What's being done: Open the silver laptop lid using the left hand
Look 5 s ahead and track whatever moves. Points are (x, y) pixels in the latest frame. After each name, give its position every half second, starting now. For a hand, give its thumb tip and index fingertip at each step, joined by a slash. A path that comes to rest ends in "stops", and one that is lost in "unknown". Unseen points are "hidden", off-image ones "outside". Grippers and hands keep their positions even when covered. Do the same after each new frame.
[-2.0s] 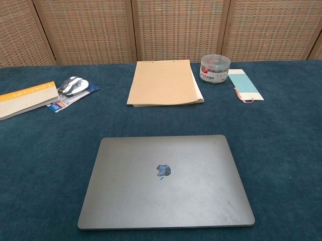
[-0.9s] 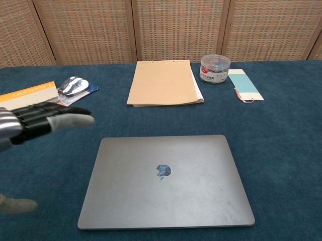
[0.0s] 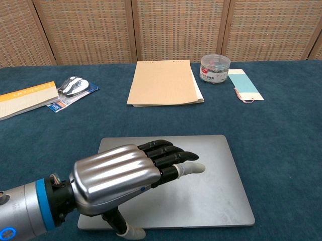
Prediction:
silver laptop: (166, 182) (166, 182) (166, 182) (167, 177) (169, 170) (169, 155) (171, 132) (169, 125) (168, 124) (167, 122) (167, 121)
left robot hand: (144, 234)/(204, 168) (157, 235)/(213, 173) (164, 234)/(218, 173) (167, 226)/(217, 171) (171, 209)/(216, 162) (170, 180)/(211, 138) (164, 143)/(193, 102) (164, 119)/(188, 80) (166, 107)/(191, 69) (164, 99)/(189, 62) (164, 96)/(189, 59)
right robot hand: outside outside outside outside outside outside outside outside (321, 124)/(283, 114) (292, 131)/(251, 130) (270, 137)/(233, 138)

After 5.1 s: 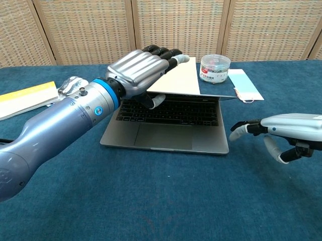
silver laptop: (167, 120) (167, 120) (167, 119) (167, 116) (167, 108) (167, 99) (166, 91) (165, 89) stops
left robot hand: (165, 95)/(189, 58) (163, 95)/(187, 59) (162, 92)/(186, 55) (162, 87)/(185, 50) (158, 74)/(180, 36) (151, 56)/(171, 19) (140, 38)/(157, 1) (130, 34)/(144, 1) (132, 33)/(144, 0) (132, 28)/(143, 0) (132, 24)/(142, 0)
right robot hand: (267, 138)/(230, 139) (255, 144)/(223, 148) (248, 149)/(217, 153) (238, 151)/(211, 159) (237, 150)/(210, 159) (236, 150)/(210, 159) (234, 149)/(209, 159) (232, 148)/(206, 158) (231, 148)/(206, 158) (235, 147)/(209, 157) (237, 145)/(210, 155)

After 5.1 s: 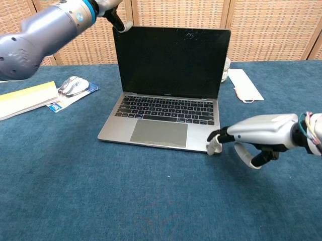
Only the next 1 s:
left robot hand: (132, 23)/(142, 0) (101, 4)/(113, 0) outside
right robot hand: (237, 145)/(210, 154) (263, 84)/(221, 93) outside

